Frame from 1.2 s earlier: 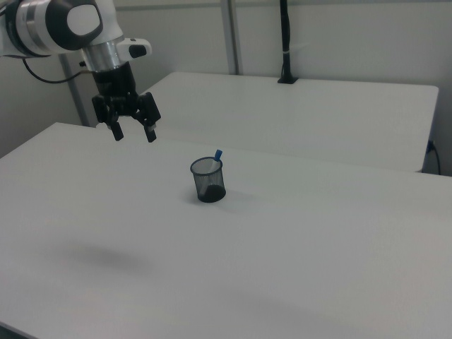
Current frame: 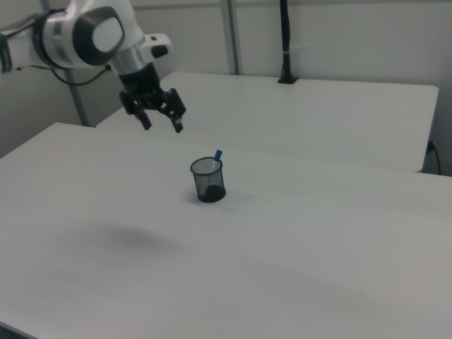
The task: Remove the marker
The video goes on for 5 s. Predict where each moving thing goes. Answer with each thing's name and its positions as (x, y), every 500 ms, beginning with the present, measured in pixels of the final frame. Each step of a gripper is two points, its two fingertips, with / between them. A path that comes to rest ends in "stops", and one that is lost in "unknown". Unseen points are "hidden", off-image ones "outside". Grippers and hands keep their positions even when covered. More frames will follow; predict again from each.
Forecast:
blue and white marker: (213, 173) (213, 173) (213, 173) (213, 173) (214, 170) (206, 158) (192, 138) (180, 143) (171, 166) (162, 189) (163, 195)
gripper: (179, 130)/(150, 128) (210, 136)/(184, 131) (222, 147)/(204, 141) (227, 158)/(215, 155) (223, 155)/(219, 154) (225, 126)/(221, 125) (212, 103)/(208, 102) (176, 125)/(172, 125) (173, 155)/(168, 155) (173, 165)/(164, 164) (176, 155)/(155, 152)

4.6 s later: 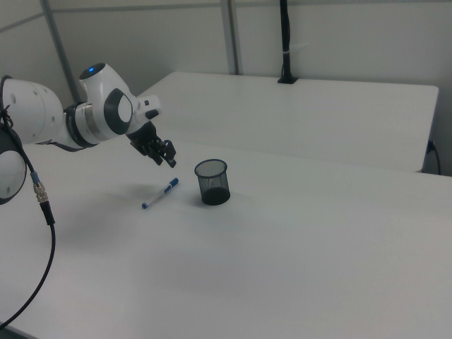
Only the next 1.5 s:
gripper: (174, 165)/(162, 163) (176, 153)/(154, 151) (167, 141)/(143, 138) (151, 140)/(121, 137)

